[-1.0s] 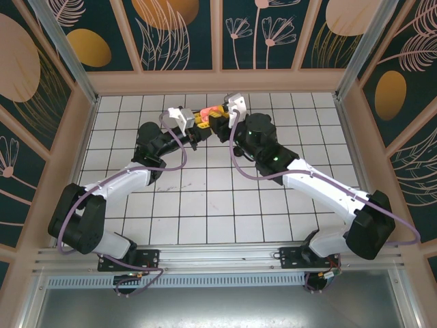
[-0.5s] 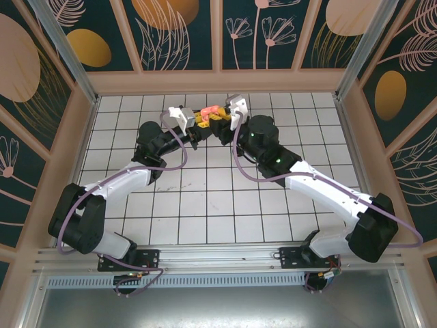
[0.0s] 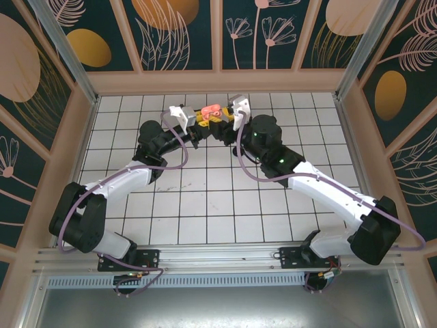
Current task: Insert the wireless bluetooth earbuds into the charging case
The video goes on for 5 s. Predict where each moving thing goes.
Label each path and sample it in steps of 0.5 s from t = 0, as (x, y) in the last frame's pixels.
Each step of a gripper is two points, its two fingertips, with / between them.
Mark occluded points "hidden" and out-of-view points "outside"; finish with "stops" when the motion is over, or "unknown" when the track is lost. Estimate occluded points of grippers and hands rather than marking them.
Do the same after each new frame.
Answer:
pink earbud charging case: (211, 112) (211, 110) (212, 116) (215, 126) (217, 128) (217, 128) (217, 138) (216, 149) (216, 157) stops
robot's left gripper: (213, 114)/(216, 119) (213, 111)/(217, 116) (213, 119)/(216, 124) (217, 129)/(219, 134) (218, 130)/(220, 135) (218, 129)/(221, 132) (216, 156)/(219, 156) (194, 144)/(213, 145) (131, 141)/(157, 142) (121, 155)/(145, 153) (121, 149)/(145, 147)
robot's right gripper: (211, 118)/(223, 111) (213, 116)/(230, 107) (227, 84)/(238, 82) (215, 92)/(215, 92) (213, 122)/(214, 122) (257, 118)/(259, 118) (262, 139)/(269, 141) (270, 127)/(294, 135) (304, 152)/(327, 162) (297, 151)/(320, 155) (295, 147)/(317, 151)

